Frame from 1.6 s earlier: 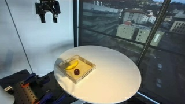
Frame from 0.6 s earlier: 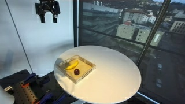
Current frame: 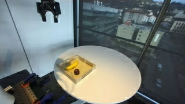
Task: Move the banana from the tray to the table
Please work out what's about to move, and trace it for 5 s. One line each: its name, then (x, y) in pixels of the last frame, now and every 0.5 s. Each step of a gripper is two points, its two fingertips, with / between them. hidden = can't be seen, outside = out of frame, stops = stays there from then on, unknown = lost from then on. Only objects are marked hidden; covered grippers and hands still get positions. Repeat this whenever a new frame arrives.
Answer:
gripper: (55, 23)/(45, 22) (58, 22)/(48, 20) (62, 23)/(52, 21) (65, 28)/(56, 25) (66, 31)/(57, 28) (67, 33)/(58, 31) (68, 36)/(60, 33) (70, 40)/(62, 37) (73, 43)/(65, 41) stops

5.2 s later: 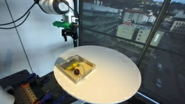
gripper: (74, 44)/(66, 42) (74, 44)/(66, 42) (75, 46)/(67, 44) (75, 48)/(68, 46) (76, 50)/(69, 47) (77, 51)/(70, 49) (77, 54)/(70, 51) (77, 55)/(71, 52) (77, 57)/(71, 54) (76, 59)/(70, 56) (76, 61)/(70, 58)

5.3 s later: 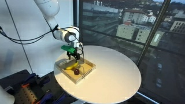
gripper: (76, 63)/(70, 60) (76, 64)/(70, 61) (77, 66)/(70, 63) (77, 66)/(71, 63) (77, 66)/(71, 63) (76, 67)/(71, 64) (75, 67)/(72, 66) (75, 67)/(72, 66) (76, 66)/(73, 65) (76, 65)/(74, 64) (76, 64)/(73, 62)

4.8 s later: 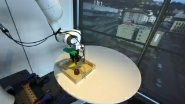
yellow banana: (74, 64) (74, 62) (73, 60) (73, 58) (72, 57) (72, 54) (73, 53) (74, 53) (75, 54) (77, 56) (79, 57)
gripper: (76, 64)/(74, 63) (76, 63)/(73, 61) (75, 61)/(73, 59) (75, 59)/(73, 57) (75, 57)/(72, 56) (75, 55)/(73, 54) (76, 53)/(73, 52) (76, 53)/(74, 52) (78, 54)/(75, 53) (80, 56)/(77, 54) (81, 58)/(78, 57)

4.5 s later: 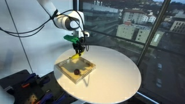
yellow banana: (77, 56) (79, 57) (81, 59) (83, 60) (85, 62) (87, 63) (89, 65) (90, 68) (90, 70) (92, 74) (93, 79)
gripper: (80, 56)/(77, 54) (81, 58)/(78, 57) (83, 60)/(80, 58) (85, 61)/(83, 59) (88, 62)/(85, 60) (90, 64)/(87, 62) (92, 66)/(89, 64) (93, 69)/(90, 67) (93, 72)/(90, 69) (92, 74)/(90, 71) (94, 76)/(91, 73)

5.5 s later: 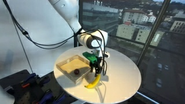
gripper: (96, 77)/(92, 73) (97, 77)/(91, 71) (97, 76)/(91, 71) (97, 74)/(91, 69) (97, 70)/(91, 65) (97, 66)/(91, 61) (96, 62)/(90, 58) (94, 58)/(88, 54) (92, 54)/(86, 51) (90, 52)/(84, 48) (87, 50)/(80, 46)

